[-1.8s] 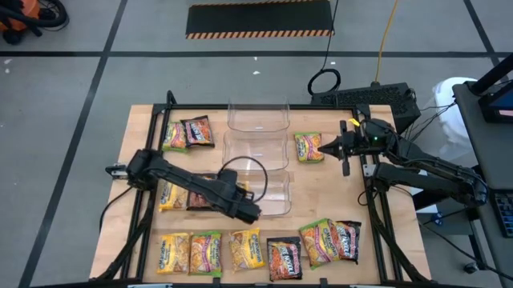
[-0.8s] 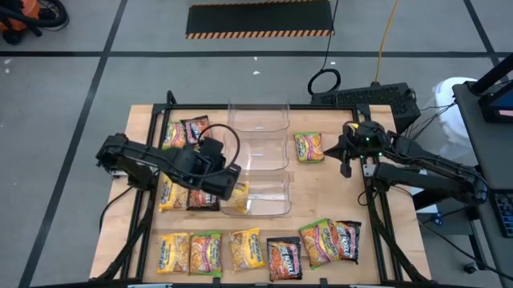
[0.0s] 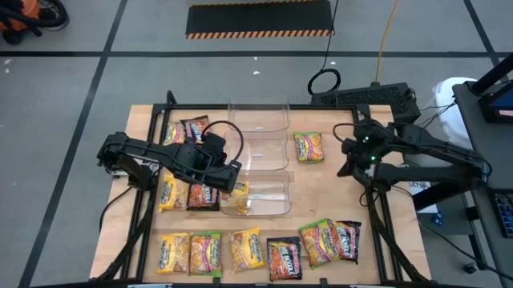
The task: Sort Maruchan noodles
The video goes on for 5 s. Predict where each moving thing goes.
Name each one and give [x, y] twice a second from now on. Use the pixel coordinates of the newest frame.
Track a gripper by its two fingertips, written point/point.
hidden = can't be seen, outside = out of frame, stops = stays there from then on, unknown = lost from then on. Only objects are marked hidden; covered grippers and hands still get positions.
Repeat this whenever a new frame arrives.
green and pink noodle packet: [320, 243] [320, 243] [320, 243] [320, 243] [320, 243] [320, 243] [320, 243] [318, 244] [318, 246] [313, 233] [308, 220]
robot's left gripper: [221, 148]/[222, 149] [221, 150]/[223, 151] [221, 154]/[223, 155] [221, 157]/[222, 158] stops
robot's right gripper: [337, 177]/[337, 177] [333, 188]/[333, 187] [329, 205]/[330, 201] [325, 216]/[325, 212] [325, 222]/[325, 218] [325, 222]/[325, 219] [327, 228]/[326, 224] [320, 228]/[319, 225] [322, 229]/[322, 228] [317, 225]/[317, 225] [308, 206]/[308, 206]

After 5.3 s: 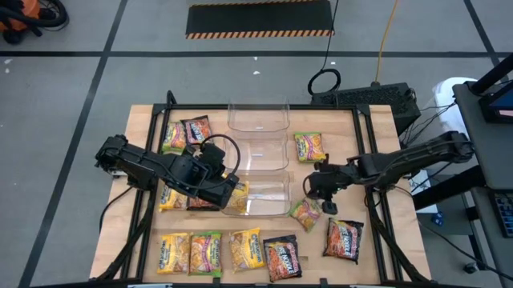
green and pink noodle packet: [305, 213] [303, 194] [301, 174] [288, 159] [277, 150] [273, 148] stops
robot's left gripper: [221, 160]/[222, 161] [221, 160]/[223, 161] [221, 159]/[223, 160] [221, 157]/[223, 158] [221, 157]/[223, 158] [221, 157]/[223, 158] [221, 157]/[223, 158] [230, 155]/[231, 156] [236, 150]/[237, 152] [237, 153]/[237, 154] [241, 143]/[242, 149]
robot's right gripper: [307, 196]/[307, 196] [311, 182]/[311, 182] [305, 163]/[305, 163] [299, 146]/[299, 146] [286, 139]/[286, 139] [274, 141]/[274, 141] stops

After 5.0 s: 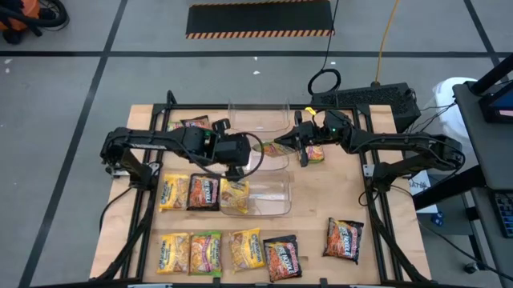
robot's left gripper: [241, 143]/[242, 149] [253, 148]/[254, 153] [255, 150]/[255, 155] [252, 144]/[253, 148] [253, 144]/[253, 149] [256, 143]/[257, 148] [257, 145]/[258, 150] stops

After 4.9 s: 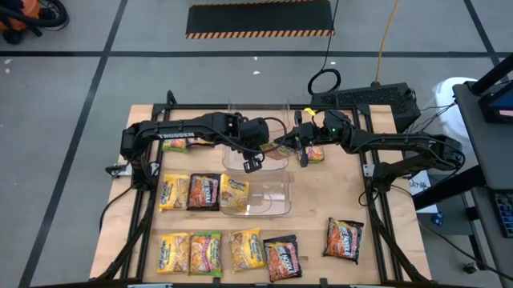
green and pink noodle packet: [277, 150] [276, 151] [275, 152] [275, 152] [274, 151] [270, 149] [263, 147] [256, 145] [249, 144] [242, 145] [237, 150]
robot's left gripper: [256, 148]/[257, 150] [256, 149]/[256, 150] [258, 157]/[258, 157] [272, 160]/[272, 160] [272, 158]/[272, 158] [272, 158]/[272, 158] [272, 156]/[272, 156] [262, 151]/[262, 151] [249, 149]/[249, 149] [241, 150]/[241, 150] [235, 158]/[235, 158]

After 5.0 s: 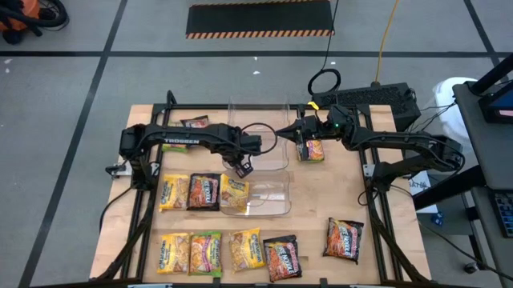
robot's left gripper: [235, 158]/[235, 158] [237, 153]/[237, 153] [246, 152]/[246, 152] [240, 157]/[240, 157] [237, 156]/[237, 156] [232, 160]/[232, 160] [232, 160]/[232, 161] [231, 160]/[232, 161] [224, 160]/[224, 161] stops

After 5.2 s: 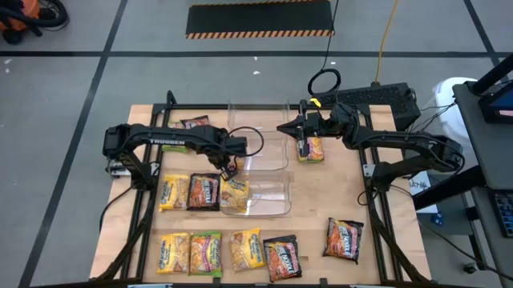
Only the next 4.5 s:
robot's left gripper: [221, 161]/[222, 162] [221, 158]/[221, 158] [220, 155]/[221, 156] [224, 151]/[225, 152] [213, 139]/[214, 140] [197, 140]/[197, 142] [182, 139]/[182, 140] [180, 142]/[181, 143] [180, 143]/[181, 144] [179, 146]/[179, 148]
robot's right gripper: [277, 127]/[277, 126] [277, 127]/[277, 127] [277, 127]/[277, 127] [287, 124]/[287, 123] [309, 128]/[309, 127] [314, 128]/[314, 128] [314, 139]/[314, 138] [320, 169]/[320, 168] [317, 187]/[317, 187] [306, 205]/[307, 205]

